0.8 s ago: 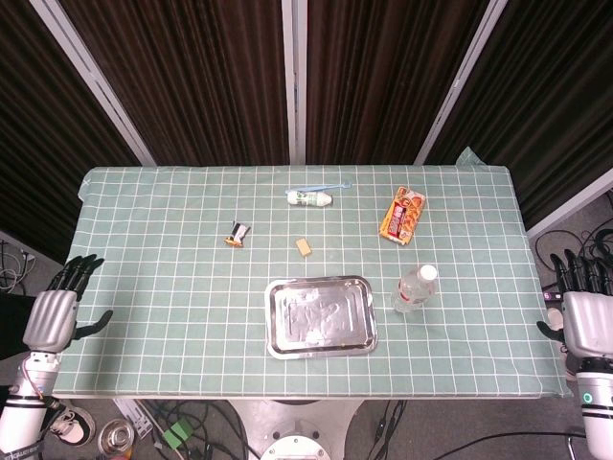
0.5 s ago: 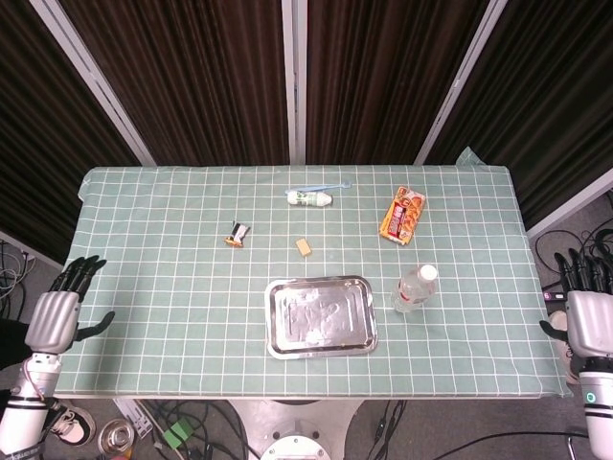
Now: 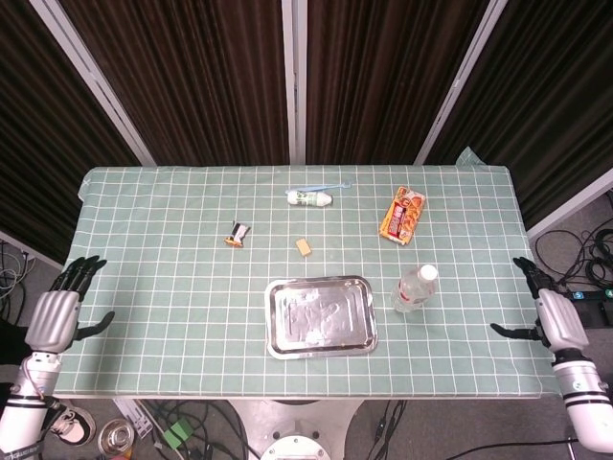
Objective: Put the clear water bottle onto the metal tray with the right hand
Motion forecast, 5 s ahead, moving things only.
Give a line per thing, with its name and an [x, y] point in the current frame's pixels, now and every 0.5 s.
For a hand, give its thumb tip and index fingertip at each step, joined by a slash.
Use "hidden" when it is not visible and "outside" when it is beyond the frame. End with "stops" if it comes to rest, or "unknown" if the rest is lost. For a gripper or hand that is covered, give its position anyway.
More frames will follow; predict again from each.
clear water bottle: [414, 289] [414, 289] [410, 288] [405, 270] [423, 255] [412, 264] [421, 271] [458, 268] [455, 268] [413, 275] [330, 295]
right hand: [491, 325]/[514, 260] [430, 318]/[440, 257] [394, 310]/[396, 272] [380, 287]/[381, 264] [395, 268]/[400, 249] [385, 277]/[389, 259] [394, 284]/[399, 266] [428, 279]/[435, 262] [424, 280]/[432, 262] [386, 289]/[392, 272] [311, 310]/[312, 290]

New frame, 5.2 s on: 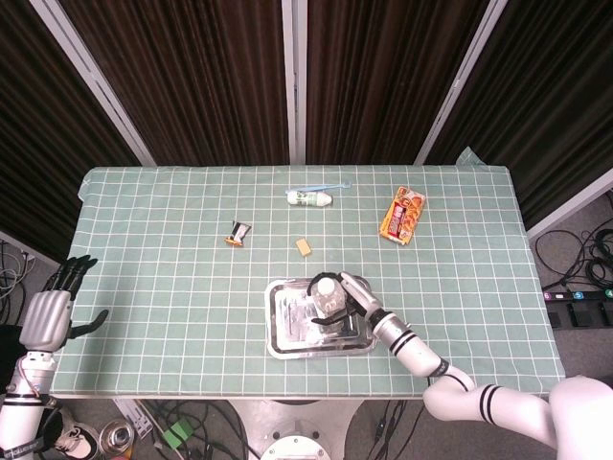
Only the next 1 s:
right hand: [311, 320]/[308, 294] [352, 325]/[339, 261] [482, 319]/[477, 256]

